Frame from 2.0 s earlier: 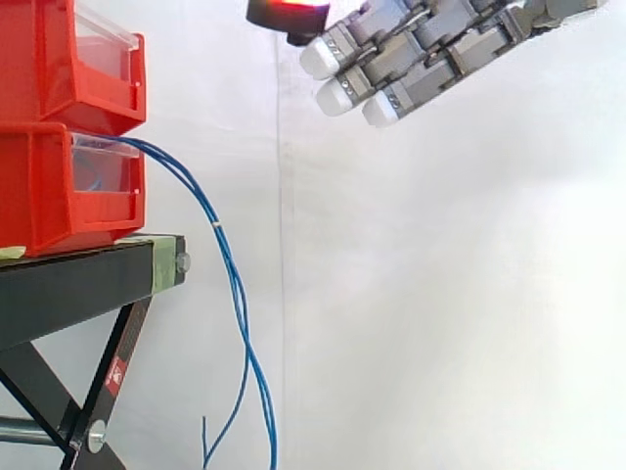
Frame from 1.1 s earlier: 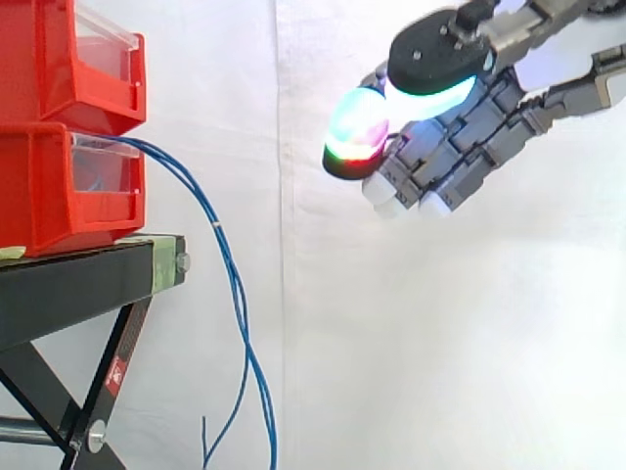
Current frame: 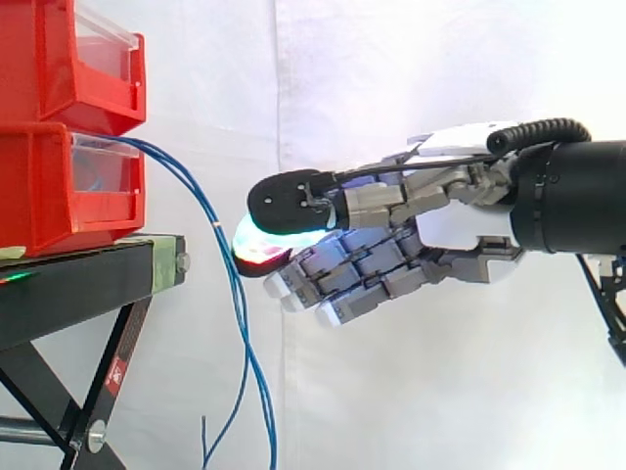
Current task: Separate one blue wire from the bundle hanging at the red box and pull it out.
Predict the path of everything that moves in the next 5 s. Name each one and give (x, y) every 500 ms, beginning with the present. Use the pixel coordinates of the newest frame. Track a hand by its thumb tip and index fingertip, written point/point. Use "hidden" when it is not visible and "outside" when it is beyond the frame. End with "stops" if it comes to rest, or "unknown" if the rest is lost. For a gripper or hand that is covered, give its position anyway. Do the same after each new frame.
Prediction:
blue wire: (233, 272) (233, 272) (233, 272) (233, 272) (233, 272) (234, 272) (227, 273) (217, 274) (212, 274) (213, 273) (221, 272)
blue wire: (240, 286) (240, 286) (240, 286) (240, 286) (240, 286) (240, 286) (234, 286) (225, 285) (223, 285) (224, 286) (230, 286)
blue wire: (232, 279) (232, 279) (232, 279) (232, 279) (232, 279) (231, 279) (224, 279) (213, 279) (204, 279) stops
five-fingered robot hand: (257, 217)/(253, 244) (247, 205)/(251, 222) (223, 187)/(233, 217) (210, 186)/(222, 226) (193, 200)/(203, 241) (184, 191)/(192, 225) (179, 191)/(184, 222) (175, 192)/(173, 220) (172, 190)/(163, 218) (176, 190)/(158, 219) (179, 185)/(152, 217)

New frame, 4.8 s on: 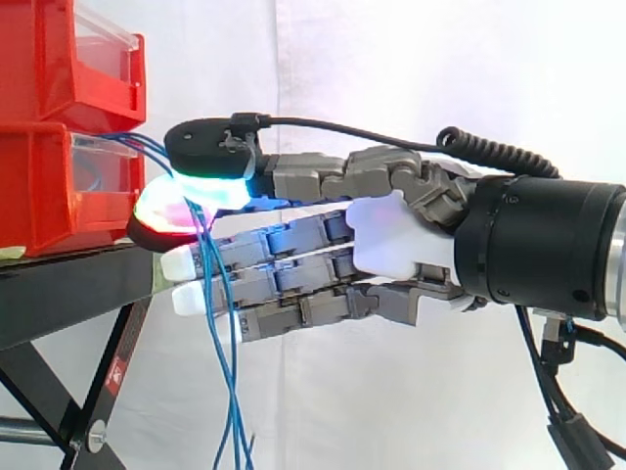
blue wire: (217, 272) (226, 272) (226, 273) (211, 273) (217, 273) (244, 267) (281, 258) (318, 249) (335, 233) (363, 198) (370, 189)
blue wire: (227, 285) (235, 288) (232, 289) (215, 287) (220, 288) (243, 278) (274, 260) (306, 243) (320, 222) (335, 179) (338, 168)
blue wire: (207, 279) (199, 281) (188, 282) (187, 281) (200, 281) (216, 280) (236, 279) (257, 277) (283, 266) (322, 247) (334, 240)
five-fingered robot hand: (179, 182)/(155, 213) (178, 188)/(149, 222) (178, 192)/(144, 226) (178, 188)/(141, 220) (178, 187)/(140, 218) (183, 181)/(145, 215) (190, 171)/(153, 208) (198, 161)/(162, 202) (210, 147)/(175, 189) (228, 110)/(195, 154) (233, 100)/(200, 144)

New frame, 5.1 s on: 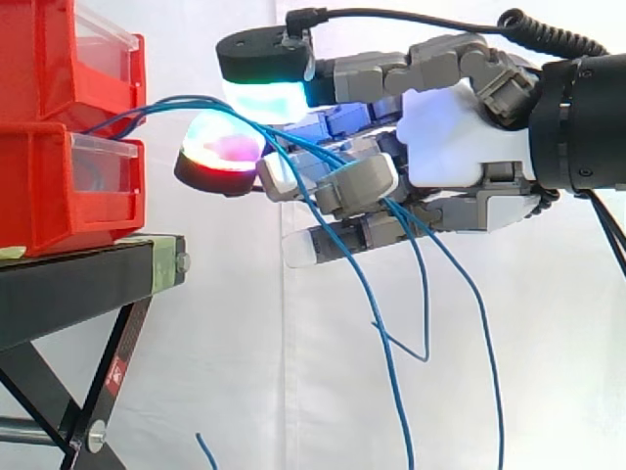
blue wire: (338, 167) (338, 157) stops
blue wire: (335, 240) (330, 236) (327, 236) (330, 235) (329, 235) (319, 235) (294, 236) (286, 237) (302, 236) stops
five-fingered robot hand: (233, 100)/(201, 143) (231, 86)/(200, 132) (230, 71)/(200, 129) (229, 61)/(201, 127) (229, 71)/(201, 127) (228, 77)/(202, 127) (227, 86)/(202, 125) (227, 82)/(204, 124) (228, 68)/(205, 123) (227, 72)/(205, 121) (226, 75)/(205, 122)

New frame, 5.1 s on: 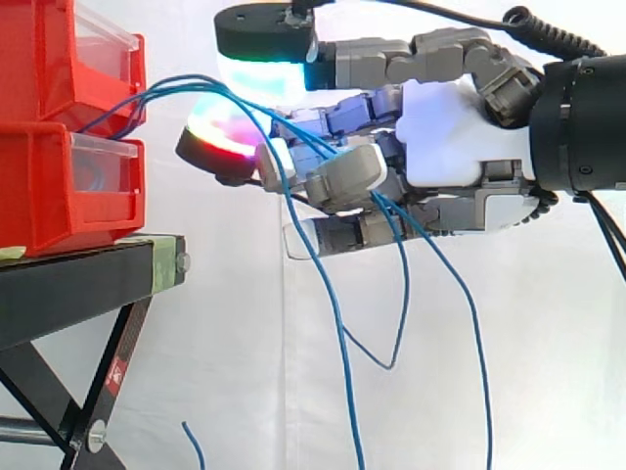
blue wire: (366, 184) (366, 184) (366, 184) (366, 184) (365, 185) (362, 184) (362, 184) (356, 184) (342, 185) (328, 186) (311, 183)
blue wire: (334, 157) (339, 157) (341, 156) (343, 156) (343, 156) (349, 150) (349, 145) (344, 162) (327, 205) (310, 248) (221, 282)
blue wire: (302, 235) (188, 281) (200, 281) (187, 281) (186, 281) (189, 281) (196, 281) (189, 281) (190, 281) (191, 281) (171, 283)
five-fingered robot hand: (226, 75)/(205, 122) (225, 87)/(207, 122) (224, 70)/(207, 122) (224, 89)/(207, 122) (223, 82)/(207, 121) (225, 55)/(206, 119) (223, 53)/(205, 117) (222, 58)/(206, 116) (222, 60)/(207, 115) (222, 61)/(209, 113) (223, 59)/(208, 104)

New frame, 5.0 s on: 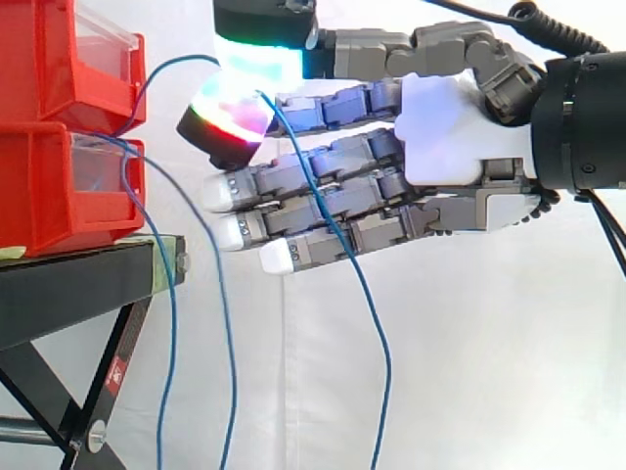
blue wire: (311, 183) (315, 186) (326, 229) (348, 227) (385, 227) (387, 249) (383, 241) (380, 233) stops
blue wire: (171, 283) (206, 281) (190, 281) (203, 281) (199, 281) (211, 281) stops
five-fingered robot hand: (223, 59)/(208, 104) (223, 60)/(208, 105) (244, 145)/(233, 184) (314, 208)/(305, 249) (387, 230)/(375, 269) (425, 270)/(409, 307) (418, 261)/(400, 299) (414, 252)/(394, 289) stops

